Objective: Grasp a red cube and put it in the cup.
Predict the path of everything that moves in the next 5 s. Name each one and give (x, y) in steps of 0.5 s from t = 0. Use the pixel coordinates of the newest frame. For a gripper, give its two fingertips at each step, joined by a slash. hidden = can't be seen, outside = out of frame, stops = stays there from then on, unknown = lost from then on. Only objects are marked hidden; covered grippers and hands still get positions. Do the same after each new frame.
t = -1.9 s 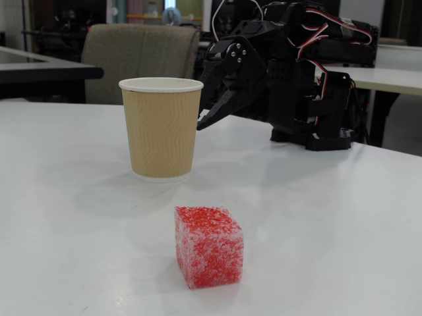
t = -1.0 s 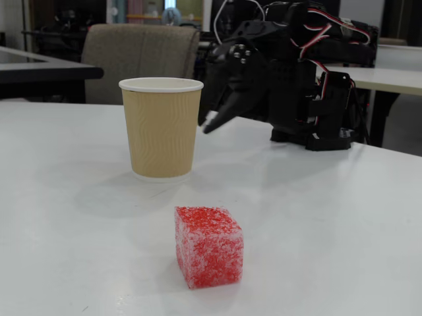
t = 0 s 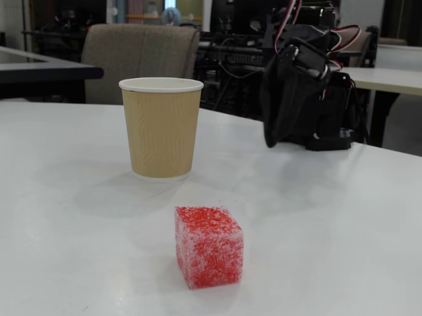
gripper: (273, 149)/(273, 149) (254, 157)/(254, 157) (229, 142)/(229, 142) (307, 145)/(310, 146) (252, 170)/(282, 177) (195, 172)/(239, 185) (158, 208)/(205, 224) (155, 215)/(207, 233) (172, 221)/(232, 241) (174, 223)/(236, 244) (169, 224)/(233, 246)

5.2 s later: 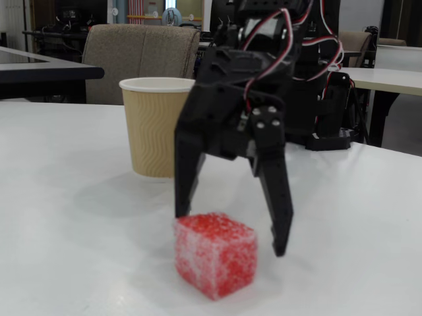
red foam cube: (216, 254) (220, 255) (214, 259) (199, 264) (191, 264) (182, 265) (170, 266) (165, 265) (164, 265) (164, 265) (160, 264)
gripper: (185, 230)/(250, 252) (192, 238)/(257, 258) (195, 236)/(263, 258) (152, 266)/(219, 291) (144, 266)/(210, 291) (138, 263)/(205, 288) (118, 252)/(184, 278) (114, 249)/(180, 275) (114, 232)/(190, 262) (104, 229)/(178, 260) (98, 229)/(171, 260)

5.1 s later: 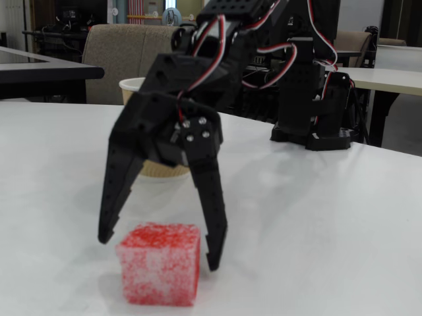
red foam cube: (160, 264) (160, 264) (130, 259) (127, 251) (173, 177) (221, 115) (232, 76) (208, 42) (196, 34) hidden hidden
gripper: (101, 238)/(173, 269) (107, 266)/(184, 298) (104, 268)/(137, 282) (103, 263)/(131, 275) (154, 183)/(181, 190) (200, 117)/(226, 123) (225, 77)/(250, 81) (188, 40)/(209, 44) (162, 33)/(178, 37) (152, 51)/(165, 54) (154, 44)/(178, 51)

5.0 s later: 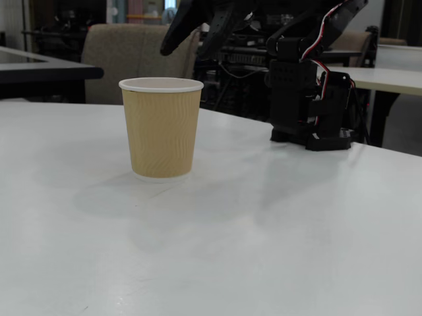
gripper: (154, 44)/(178, 51) (165, 45)/(184, 47) (170, 26)/(176, 23) (184, 63)/(184, 63) (195, 105)/(195, 105) (216, 133)/(216, 133) (226, 149)/(226, 149) (226, 150)/(226, 150) (222, 150)/(222, 150) (201, 135)/(201, 135) (200, 134)/(200, 134)

